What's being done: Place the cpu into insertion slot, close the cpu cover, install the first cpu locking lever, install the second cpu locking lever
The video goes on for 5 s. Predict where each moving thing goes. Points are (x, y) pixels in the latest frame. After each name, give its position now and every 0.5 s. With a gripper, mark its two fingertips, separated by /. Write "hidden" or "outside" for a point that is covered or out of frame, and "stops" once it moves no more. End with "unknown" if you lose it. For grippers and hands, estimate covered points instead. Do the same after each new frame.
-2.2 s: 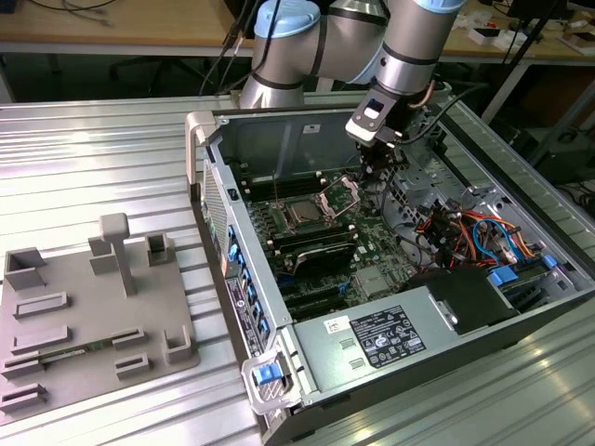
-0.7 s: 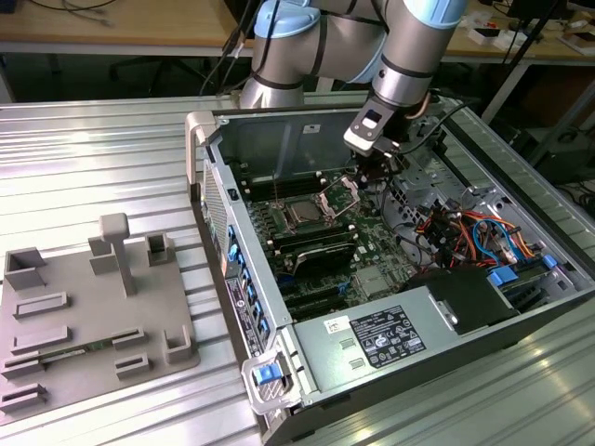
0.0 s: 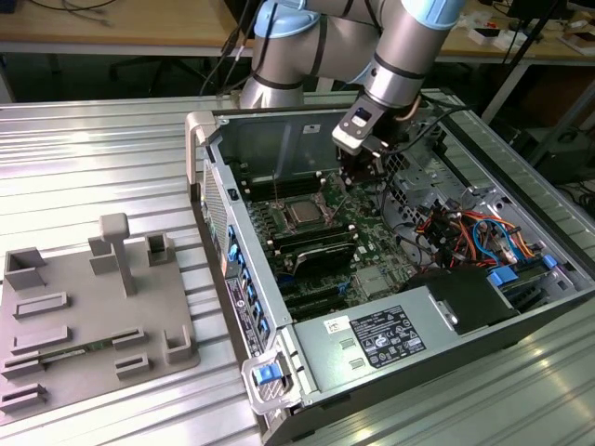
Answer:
metal cpu cover: (333, 195) (323, 196) (318, 197) (312, 200) (308, 205) (306, 207) (305, 211) stops
metal cpu locking lever: (339, 206) (330, 206) (325, 207) (321, 209) (319, 211) (317, 213) stops
gripper: (346, 185)/(346, 185) (332, 188)/(332, 188) (323, 192)/(322, 191) (311, 196)/(311, 196) (301, 199)/(301, 199) (296, 201)/(296, 201) (291, 205)/(291, 204) stops

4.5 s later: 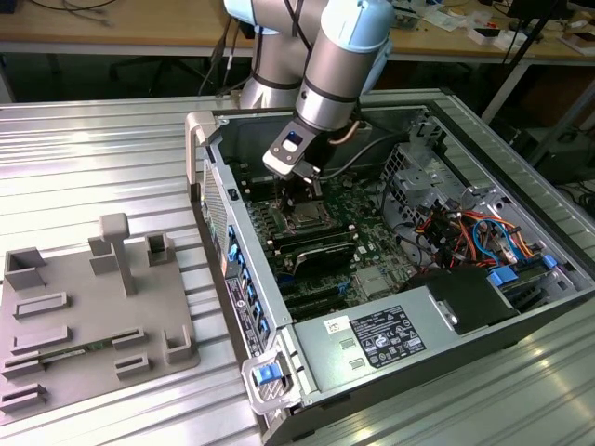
gripper: (290, 206)/(290, 206) (291, 204)/(291, 204) (296, 204)/(295, 203) (303, 202)/(303, 202) (309, 202)/(309, 201) stops

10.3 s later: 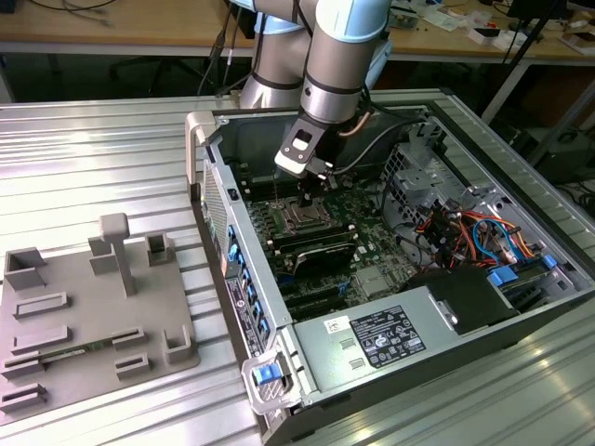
gripper: (307, 200)/(307, 200) (307, 199)/(307, 199) (308, 197)/(308, 197) (308, 197)/(308, 196) (308, 197)/(308, 196) (308, 196)/(308, 196) (312, 188)/(312, 188) (313, 186)/(313, 186) (314, 184)/(313, 184) stops

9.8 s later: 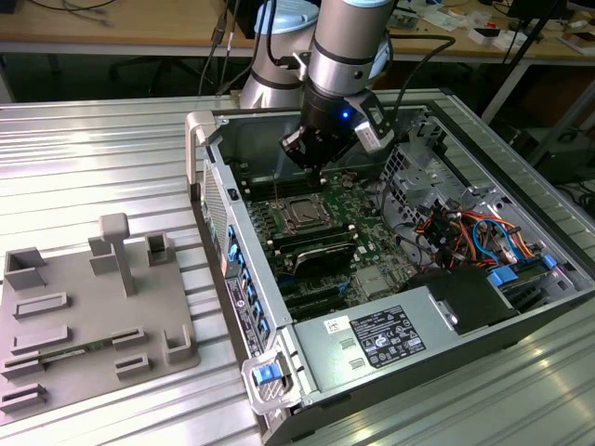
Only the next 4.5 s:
gripper: (314, 176)/(313, 176) (313, 176)/(313, 176) (307, 177)/(307, 177) (301, 178)/(301, 178) (299, 180)/(298, 180) (298, 183)/(297, 183) (296, 185)/(296, 185) stops

